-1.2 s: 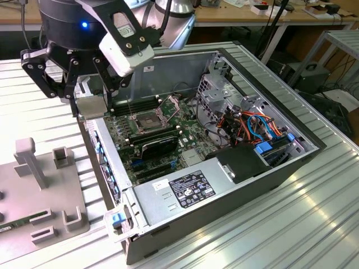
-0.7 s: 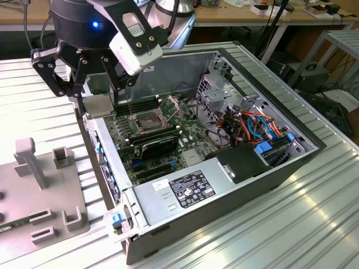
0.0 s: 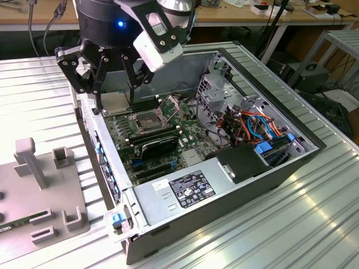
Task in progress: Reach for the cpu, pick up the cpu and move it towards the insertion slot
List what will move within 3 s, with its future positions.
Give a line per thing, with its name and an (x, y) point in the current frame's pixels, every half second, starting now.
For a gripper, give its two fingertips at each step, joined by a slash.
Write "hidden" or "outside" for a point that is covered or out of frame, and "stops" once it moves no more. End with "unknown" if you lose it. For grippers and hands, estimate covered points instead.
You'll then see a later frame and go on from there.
square silver CPU: (114, 103) (125, 101) (136, 99) (147, 97) (158, 95) (168, 94) (176, 92)
gripper: (127, 109)/(101, 115) (137, 107)/(111, 113) (146, 105)/(122, 110) (155, 103)/(131, 108) (164, 102)/(141, 106) (177, 99)/(155, 103) (185, 97)/(164, 101)

